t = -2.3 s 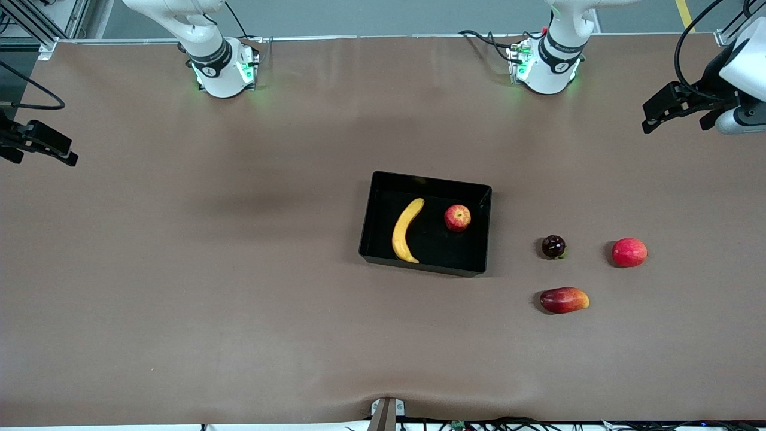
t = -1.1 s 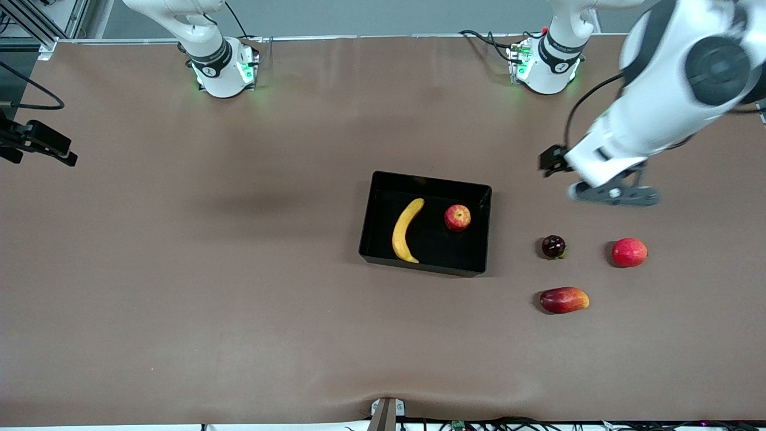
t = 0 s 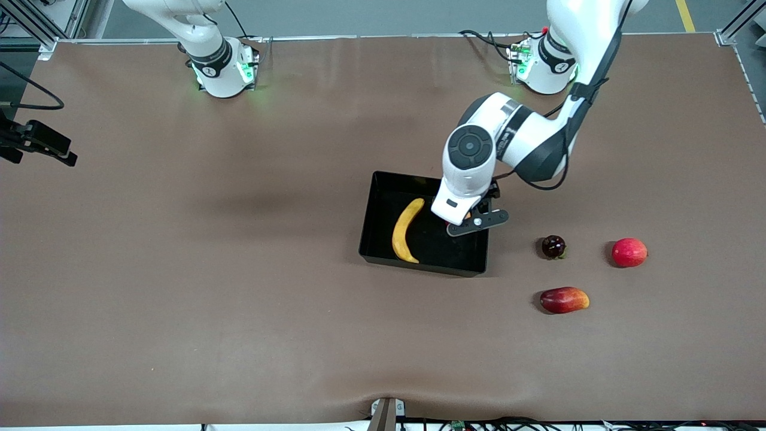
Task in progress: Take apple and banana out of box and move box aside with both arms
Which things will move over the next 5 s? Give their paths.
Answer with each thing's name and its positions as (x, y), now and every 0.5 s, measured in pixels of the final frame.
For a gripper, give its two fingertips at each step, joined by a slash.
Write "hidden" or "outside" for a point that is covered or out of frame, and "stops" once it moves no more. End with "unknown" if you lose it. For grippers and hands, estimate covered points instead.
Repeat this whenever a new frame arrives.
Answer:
red-yellow apple: (457, 217) hidden hidden hidden hidden hidden hidden hidden (614, 288) (614, 295) (617, 297)
robot's left gripper: (447, 211)/(481, 201) (442, 215)/(470, 196) (442, 219)/(466, 197) (448, 230)/(472, 209) (450, 232)/(468, 215) (446, 236)/(467, 221) (497, 242)/(525, 230) (579, 270)/(607, 263) (601, 296)/(629, 294) (597, 303)/(624, 301) (604, 305)/(637, 302)

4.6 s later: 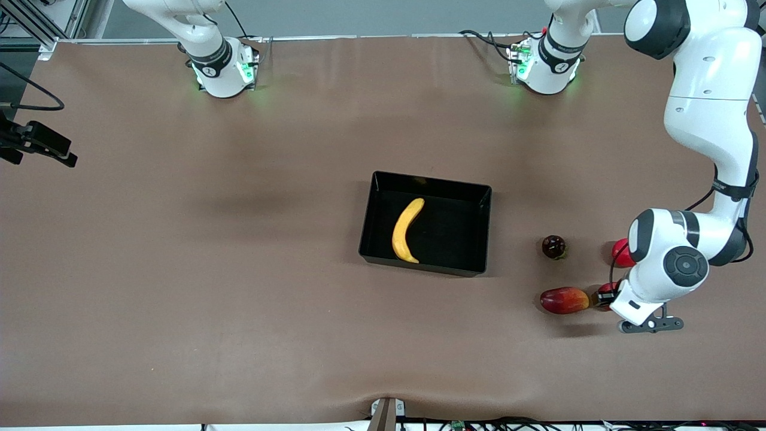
yellow banana: (405, 231) (405, 231) (405, 231) (405, 231) (405, 231) (405, 231) (405, 231) (401, 230) (410, 226) (440, 231) (523, 242)
robot's left gripper: (600, 303)/(626, 301) (605, 307)/(639, 303) (591, 292)/(630, 290) (514, 247)/(553, 244) (425, 212)/(462, 210) (394, 228)/(427, 230) (381, 230)/(412, 234) (383, 231)/(403, 234) (398, 229)/(410, 231) (421, 229)/(436, 231) (508, 238)/(524, 241)
robot's right gripper: (22, 160)/(73, 162) (23, 160)/(73, 163) (22, 160)/(73, 163) (22, 160)/(73, 163) (21, 160)/(72, 163) (21, 160)/(72, 163) (20, 160)/(71, 163) (20, 161)/(71, 163) (30, 168)/(80, 170) (60, 181)/(107, 182) (154, 208)/(193, 202)

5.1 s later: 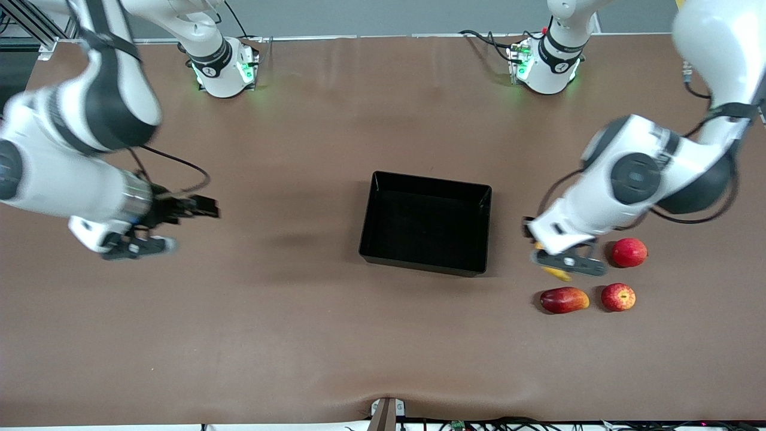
yellow banana: (549, 245) (614, 247) (607, 256) (598, 257) (592, 257) (590, 256) (586, 258) (585, 263) (579, 268) (578, 270) (586, 268)
black rectangular box: (426, 224) (426, 224) (426, 224) (426, 224) (429, 221) (408, 222) (331, 238) (234, 253) (188, 238) (169, 230) (174, 230)
robot's left gripper: (534, 240)/(549, 243) (596, 244)/(611, 249) (591, 254)/(604, 259) (580, 254)/(593, 259) (577, 252)/(589, 257) (575, 252)/(587, 257) (571, 253)/(583, 259) (570, 257)/(583, 263) (568, 264)/(580, 269) (565, 268)/(577, 272) (574, 265)/(586, 270)
robot's right gripper: (179, 219)/(217, 213) (292, 231)/(327, 231) (342, 214)/(375, 214) (352, 214)/(379, 213) (367, 217)/(370, 217) (348, 219)/(350, 219) (262, 235)/(264, 236) (160, 247)/(162, 247) (119, 230)/(121, 230) (112, 228)/(115, 228) (91, 241)/(114, 240)

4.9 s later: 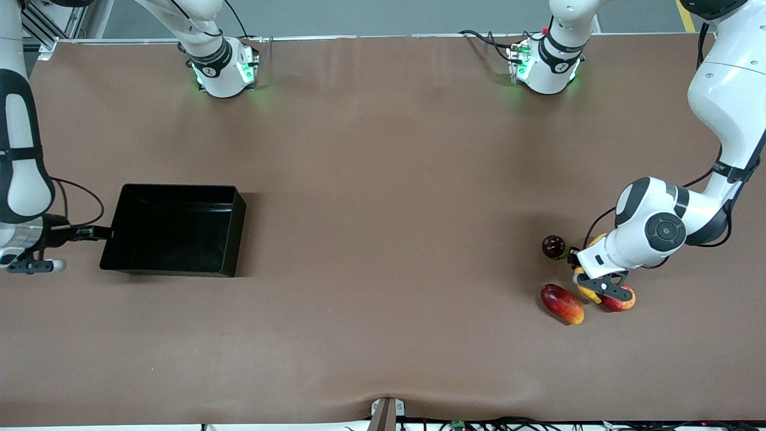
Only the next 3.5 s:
robot's left gripper: (574, 266)/(586, 271) (572, 262)/(594, 270) (595, 262)/(634, 274) (624, 233)/(673, 241) (651, 211)/(705, 216) (647, 185)/(705, 192) (632, 164)/(689, 169) (633, 133)/(686, 135)
robot's right gripper: (97, 237)/(117, 235) (47, 277)/(86, 269) (41, 242)/(91, 231) (51, 170)/(99, 163) (66, 165)/(113, 159) (53, 166)/(104, 160) (49, 172)/(101, 165) (49, 171)/(101, 164)

